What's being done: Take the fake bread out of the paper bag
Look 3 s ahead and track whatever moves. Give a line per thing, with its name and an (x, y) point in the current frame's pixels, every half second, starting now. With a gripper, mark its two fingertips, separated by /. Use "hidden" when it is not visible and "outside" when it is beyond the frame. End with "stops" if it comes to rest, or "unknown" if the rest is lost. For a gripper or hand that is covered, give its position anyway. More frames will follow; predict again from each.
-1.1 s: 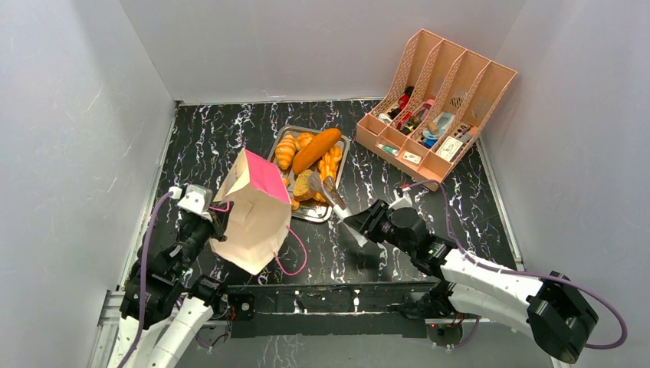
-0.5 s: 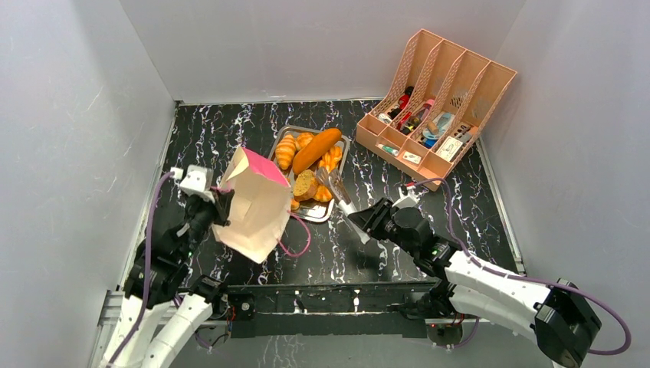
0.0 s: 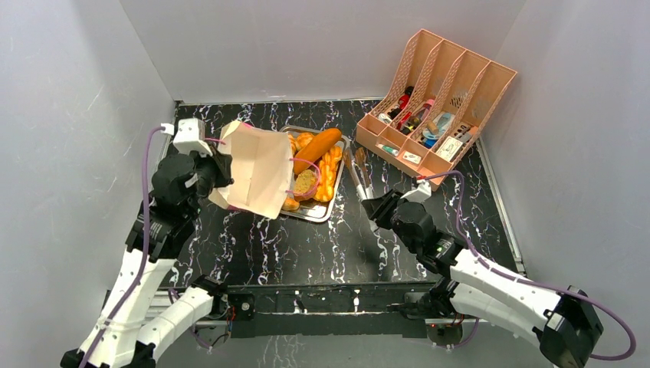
pink and cream paper bag: (254, 171) (258, 152) (252, 110) (247, 122) (240, 126) (235, 128) (234, 128)
metal tongs: (363, 187) (373, 193) (373, 197) (372, 199) stops
robot's left gripper: (230, 156)/(230, 156) (236, 135)/(236, 135) (224, 93)/(224, 93) (219, 110)/(219, 110) (213, 111)/(213, 111) (210, 120)/(210, 120) (209, 123)/(209, 123)

